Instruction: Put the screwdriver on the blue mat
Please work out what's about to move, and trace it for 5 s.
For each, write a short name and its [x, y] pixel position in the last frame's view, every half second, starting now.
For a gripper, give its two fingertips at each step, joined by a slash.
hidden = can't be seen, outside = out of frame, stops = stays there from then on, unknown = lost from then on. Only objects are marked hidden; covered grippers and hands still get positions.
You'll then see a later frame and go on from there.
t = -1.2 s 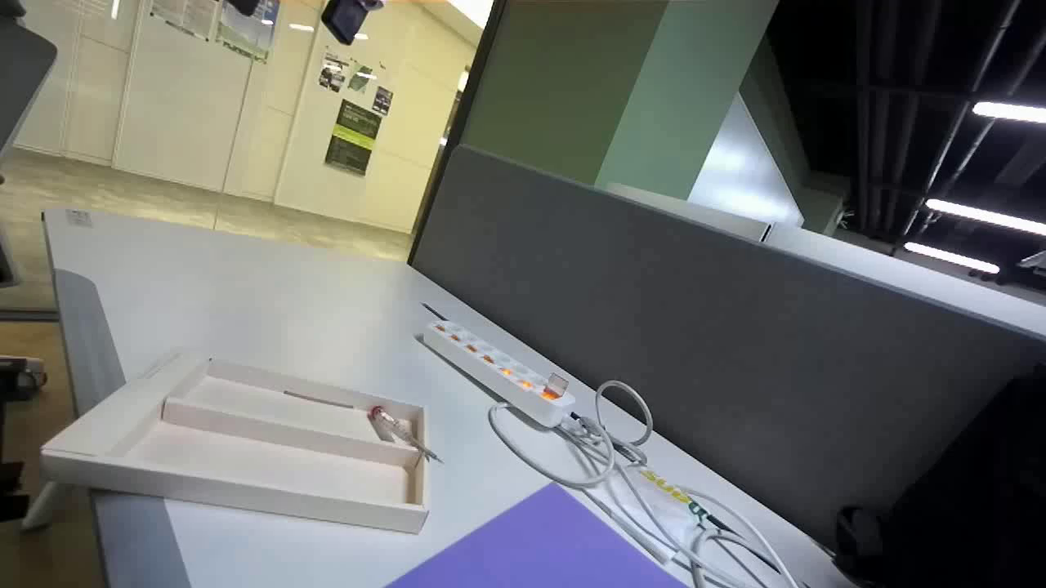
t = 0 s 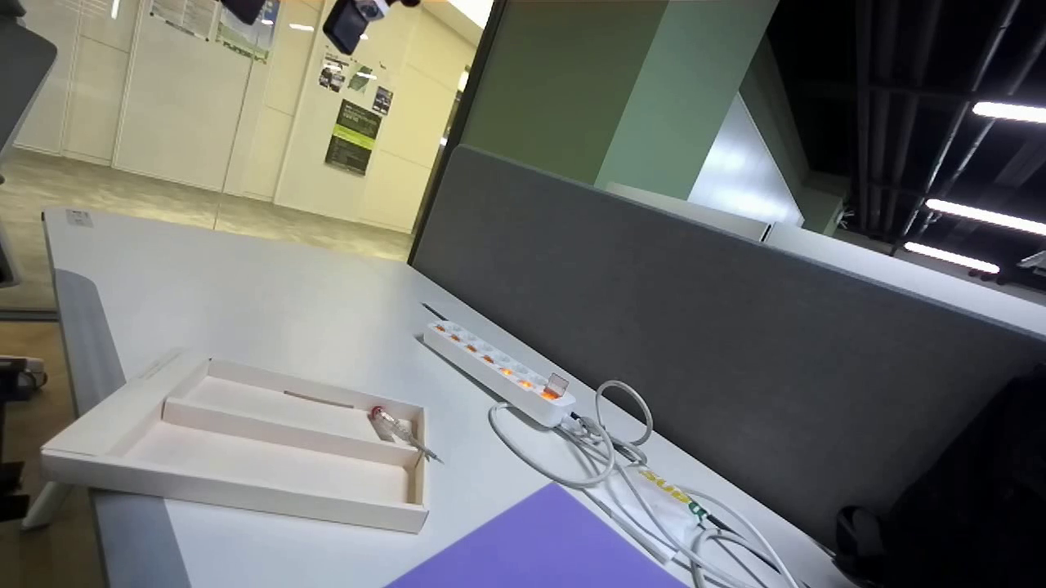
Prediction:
black two-finger gripper: [240, 18]/[340, 49] [297, 123]/[391, 149] [350, 220]/[437, 240] [340, 272]/[424, 302] [344, 278]/[429, 307] [339, 320]/[425, 340] [340, 357]/[427, 370] [339, 380]/[425, 390] [335, 398]/[420, 408] [330, 417]/[415, 425] [342, 421]/[405, 427]

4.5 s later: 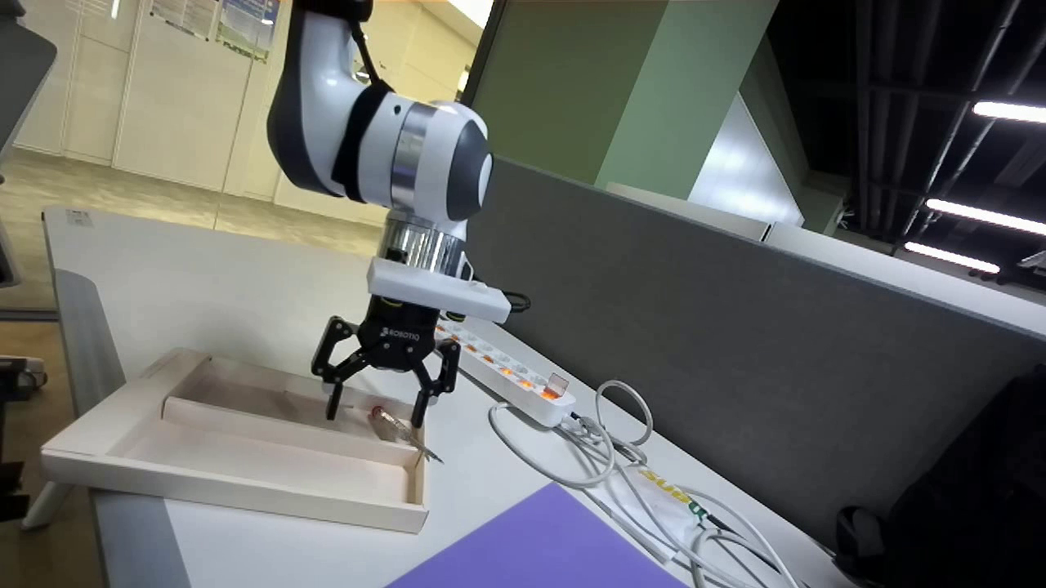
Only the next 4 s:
screwdriver with clear handle and red cap: [399, 430] [394, 430] [394, 426] [416, 401] [451, 399] [517, 464] [583, 529] [587, 558] [548, 562]
black two-finger gripper: [330, 418]/[415, 426] [342, 422]/[404, 427] [358, 422]/[397, 426] [396, 406]/[423, 408] [441, 409]/[460, 413] [506, 468]/[529, 477] [571, 527]/[598, 542] [579, 553]/[605, 569] [551, 557]/[571, 570]

